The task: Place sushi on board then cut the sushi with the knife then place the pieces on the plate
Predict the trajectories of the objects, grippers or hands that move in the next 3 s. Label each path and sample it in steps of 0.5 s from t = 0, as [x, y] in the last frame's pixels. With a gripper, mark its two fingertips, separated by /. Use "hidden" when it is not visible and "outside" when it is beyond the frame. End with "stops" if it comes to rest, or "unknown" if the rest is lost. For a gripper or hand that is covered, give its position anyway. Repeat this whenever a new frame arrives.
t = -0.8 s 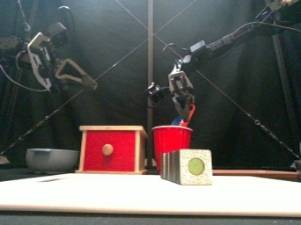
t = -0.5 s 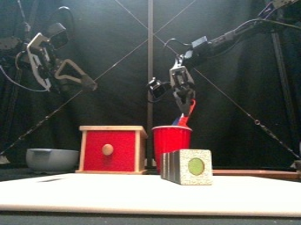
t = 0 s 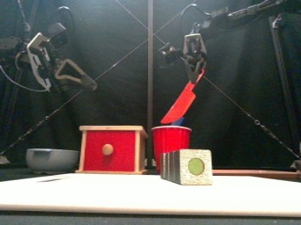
red plastic knife: [182, 101] [182, 76] [179, 88] [176, 100] [173, 112] [173, 111] [173, 114]
left gripper: [97, 85]/[95, 89] [96, 73]/[94, 78] [105, 82]/[103, 91] [113, 91]/[113, 104] [122, 100]/[122, 117] [135, 117]/[129, 124] [141, 122]/[136, 124]
right gripper: [193, 83]/[195, 81] [203, 59]/[207, 58] [204, 72]/[208, 71] [206, 86]/[209, 84] [207, 99]/[210, 97] stops

